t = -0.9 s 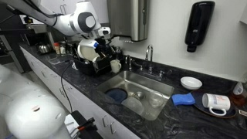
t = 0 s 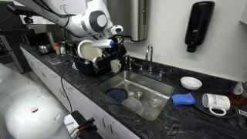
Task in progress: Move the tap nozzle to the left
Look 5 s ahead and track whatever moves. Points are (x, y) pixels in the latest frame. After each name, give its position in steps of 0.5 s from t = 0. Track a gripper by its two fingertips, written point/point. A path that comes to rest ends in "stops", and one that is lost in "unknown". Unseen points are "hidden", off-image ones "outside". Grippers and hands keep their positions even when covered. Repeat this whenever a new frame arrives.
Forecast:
black robot gripper: (115, 57)/(126, 53) (122, 57)/(132, 55) (128, 57)/(138, 56) (134, 57)/(144, 58) (136, 57)/(147, 59) (138, 57)/(148, 60) (139, 57)/(148, 60) (141, 58)/(149, 61) (143, 58)/(149, 61) (142, 58)/(146, 60) (137, 58)/(142, 60)

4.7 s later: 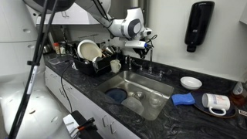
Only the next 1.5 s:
black robot gripper: (140, 58)/(144, 59) (134, 58)/(140, 60) (127, 59)/(136, 60) (122, 59)/(133, 60)

